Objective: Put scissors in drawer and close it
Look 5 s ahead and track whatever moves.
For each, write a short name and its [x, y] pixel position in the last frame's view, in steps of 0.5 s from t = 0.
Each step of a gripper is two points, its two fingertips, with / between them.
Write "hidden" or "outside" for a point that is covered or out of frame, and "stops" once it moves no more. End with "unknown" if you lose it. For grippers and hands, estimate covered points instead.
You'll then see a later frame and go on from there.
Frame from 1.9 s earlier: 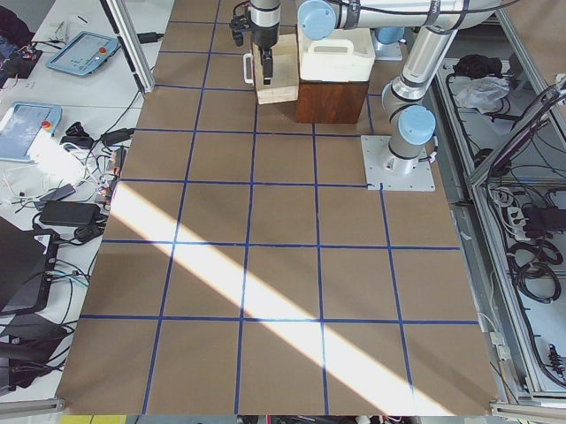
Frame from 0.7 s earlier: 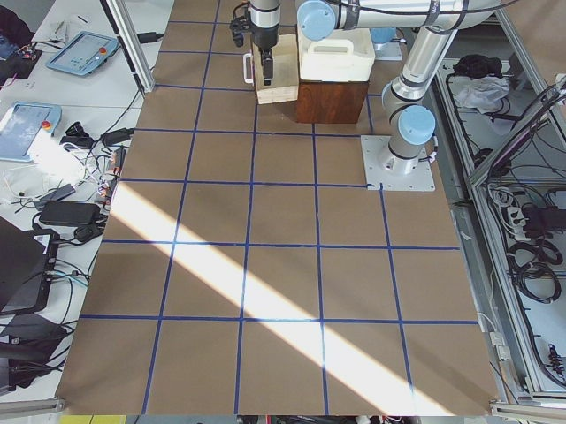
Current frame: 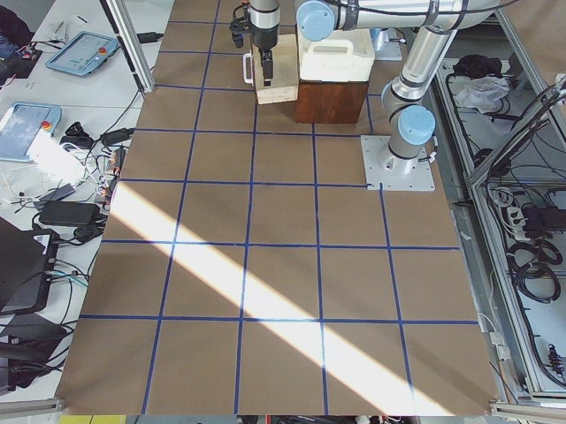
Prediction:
robot's right gripper: outside outside outside outside outside outside outside outside outside [248, 15]/[241, 13] [260, 37]/[252, 36]

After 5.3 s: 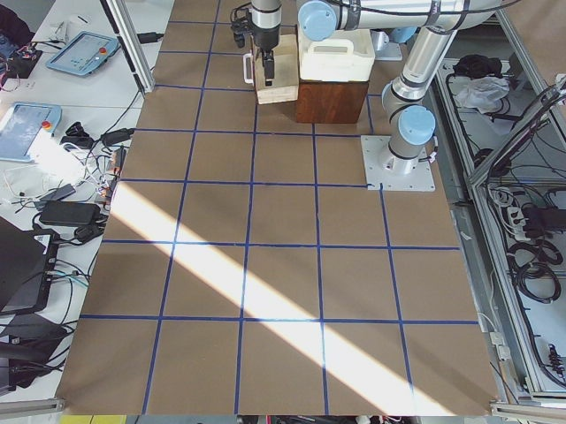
robot's left gripper: [269, 86]/[265, 68] [269, 86]/[265, 68] [269, 86]/[265, 68] [269, 86]/[265, 68] [269, 86]/[266, 68] [269, 87]/[265, 69] [268, 87]/[265, 69] [268, 86]/[265, 68] [267, 88]/[263, 69] [250, 95]/[246, 76] [232, 88]/[227, 71]
robot's right gripper: [264, 44]/[257, 43] [269, 53]/[262, 52] [274, 62]/[267, 61] [274, 66]/[267, 65] [274, 69]/[267, 68] [273, 71]/[266, 70] [278, 65]/[257, 63] [270, 44]/[248, 39] [269, 12]/[249, 5] outside outside

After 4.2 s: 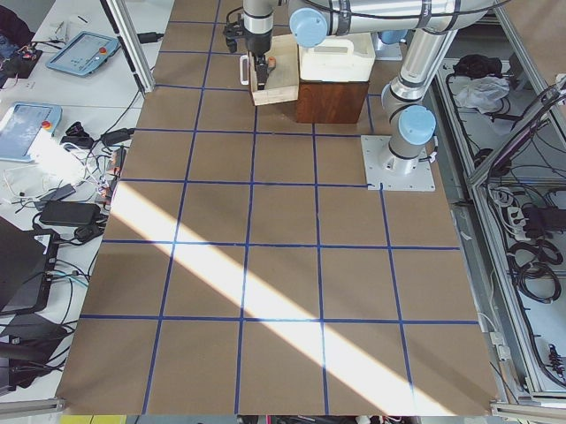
orange-handled scissors: [265, 70] [265, 70] [265, 70] [265, 70] [265, 70] [265, 70] [267, 69] [268, 68] [269, 67] [273, 66] [279, 64]
wooden drawer with white handle: [272, 71] [272, 71] [272, 71] [272, 71] [272, 71] [272, 71] [274, 70] [275, 68] [276, 68] [280, 67] [286, 65]
robot's left gripper: [261, 90]/[258, 72] [241, 94]/[237, 76] [227, 87]/[221, 70] [225, 87]/[217, 72] [229, 88]/[224, 73] [236, 89]/[232, 75] [242, 88]/[238, 74] [244, 84]/[241, 70] [244, 83]/[240, 69] [249, 81]/[246, 68] [256, 78]/[253, 65]
robot's right gripper: [272, 1]/outside outside outside stops

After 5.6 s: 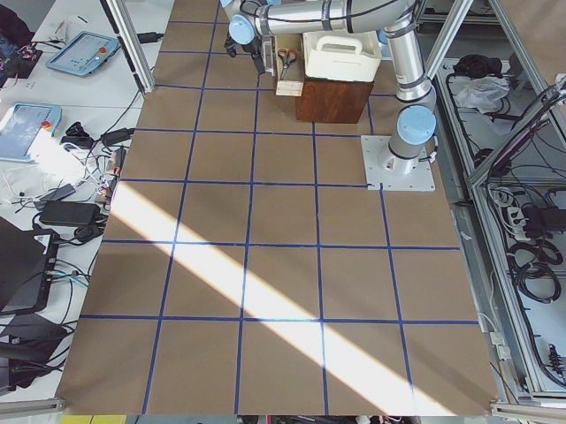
wooden drawer with white handle: [294, 63] [292, 64] [291, 66] [292, 66] [295, 66] [298, 65] [304, 65] [309, 64] [313, 64] stops
robot's left gripper: [266, 78]/[262, 66] [263, 76]/[260, 63] [257, 75]/[253, 62] [258, 75]/[254, 63] [262, 76]/[259, 64] [266, 75]/[263, 63] [272, 74]/[269, 62] [278, 73]/[276, 63] [282, 73]/[281, 63] [286, 71]/[284, 62] [279, 72]/[277, 62]

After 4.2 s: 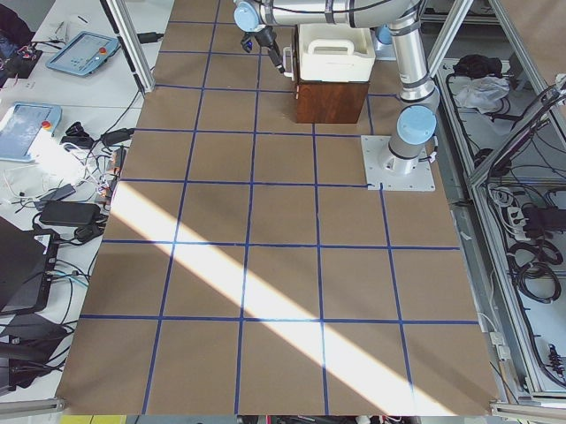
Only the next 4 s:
robot's left gripper: [284, 72]/[282, 63] [286, 72]/[284, 63] [267, 70]/[264, 58] [231, 67]/[226, 50] [218, 76]/[217, 57] [238, 75]/[238, 57] [256, 77]/[255, 60] [259, 77]/[258, 59] [263, 78]/[263, 60]

